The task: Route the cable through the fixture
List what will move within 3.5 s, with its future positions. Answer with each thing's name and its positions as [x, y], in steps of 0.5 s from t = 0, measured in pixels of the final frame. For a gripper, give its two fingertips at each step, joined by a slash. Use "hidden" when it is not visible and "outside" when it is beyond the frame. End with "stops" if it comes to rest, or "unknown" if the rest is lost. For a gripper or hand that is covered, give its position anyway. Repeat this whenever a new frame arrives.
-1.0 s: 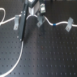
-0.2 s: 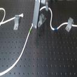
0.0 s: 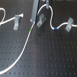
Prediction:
white cable with colored tape marks: [33, 25] [33, 25] [33, 24] [31, 24] [30, 24] [29, 24] [28, 24] [28, 24]
robot gripper: [47, 9]/[48, 8] [47, 7]/[48, 7] [45, 6]/[46, 6] [42, 8]/[43, 8] [42, 11]/[43, 11] [41, 12]/[42, 12] [40, 13]/[41, 12] [40, 14]/[41, 13]

